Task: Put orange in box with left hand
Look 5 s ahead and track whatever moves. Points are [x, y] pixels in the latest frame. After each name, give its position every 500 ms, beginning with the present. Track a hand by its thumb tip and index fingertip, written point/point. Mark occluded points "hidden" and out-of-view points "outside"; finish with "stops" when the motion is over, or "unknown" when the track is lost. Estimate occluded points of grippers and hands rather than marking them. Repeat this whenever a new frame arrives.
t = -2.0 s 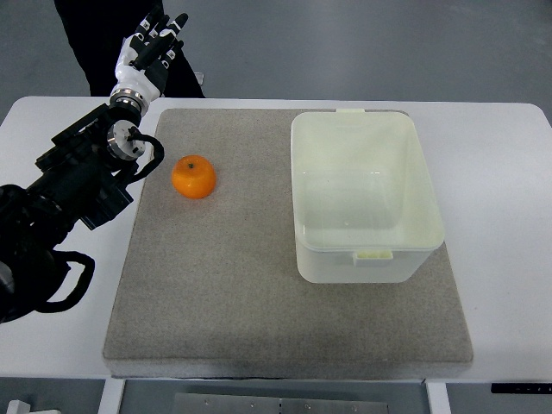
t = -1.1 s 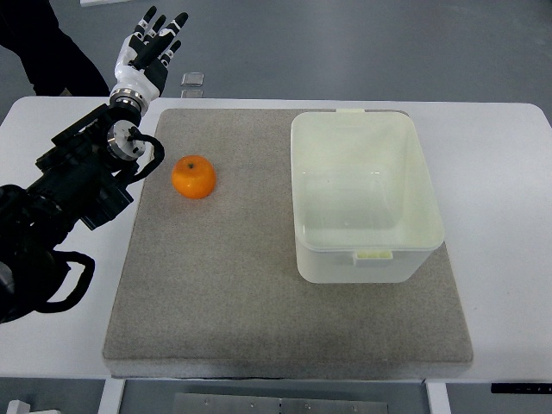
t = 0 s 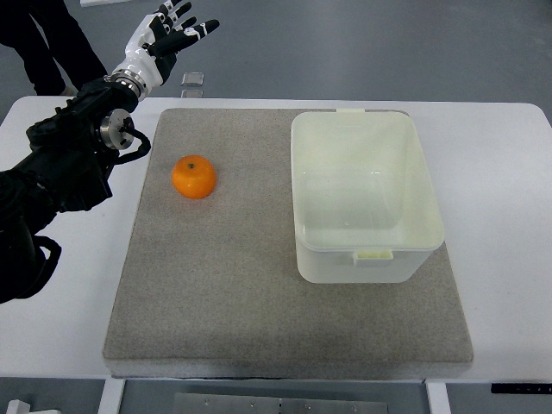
left robot hand: [216, 23]/[181, 0] [229, 87]/[226, 42] [226, 115]/[251, 59] [209, 134]/[250, 84] [178, 161]/[225, 121] [170, 167]/[220, 132] [177, 175]/[230, 143] [177, 186]/[232, 157] [175, 190]/[231, 163] [177, 195]/[233, 168] [175, 195]/[232, 167]

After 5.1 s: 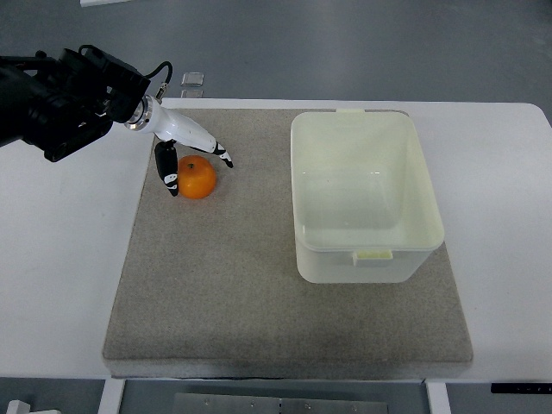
orange: [194, 177] [194, 177] [194, 177] [198, 173] [207, 166] [215, 147] [229, 109] [270, 72] [310, 62] [343, 64] [359, 79]
left robot hand: [174, 195]/[231, 166] [175, 199]/[233, 171] [180, 202]/[238, 175] [188, 199]/[235, 178] [202, 191]/[231, 178] [213, 172]/[239, 160] [228, 135]/[255, 120] [273, 100]/[299, 79] [315, 92]/[341, 67] [349, 94]/[377, 68] [365, 110]/[393, 84]

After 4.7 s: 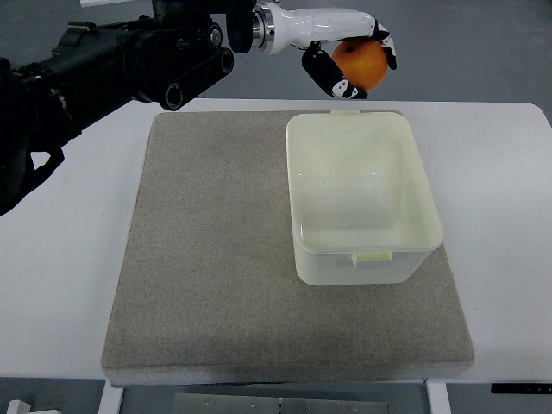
orange: [360, 65] [359, 93] [358, 121] [357, 125] [358, 129] [361, 150] [364, 172] [379, 189] [381, 193] stops
left robot hand: [366, 96]/[394, 68] [364, 123]/[392, 99] [362, 150]/[390, 129] [356, 155]/[388, 137] [352, 157]/[389, 140] [353, 166]/[402, 145] [354, 175]/[415, 150] [336, 134]/[392, 103] [261, 111]/[307, 76] [222, 85]/[253, 43] [230, 54]/[242, 0]

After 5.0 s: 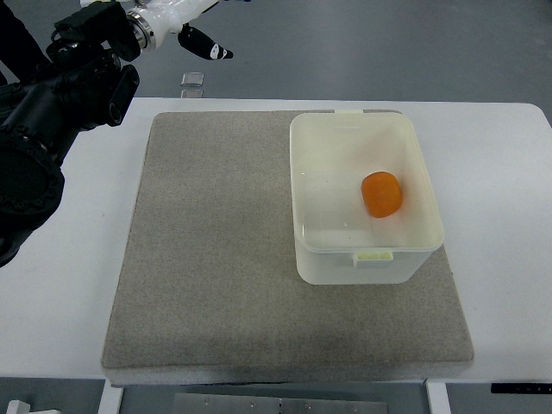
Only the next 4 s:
left robot hand: [231, 55]/[244, 0] [206, 35]/[203, 0] [180, 14]/[163, 0] [170, 1]/[131, 0] [161, 2]/[130, 0] [166, 3]/[129, 0] [158, 0]/[118, 0] [145, 0]/[111, 0] [155, 0]/[121, 0]

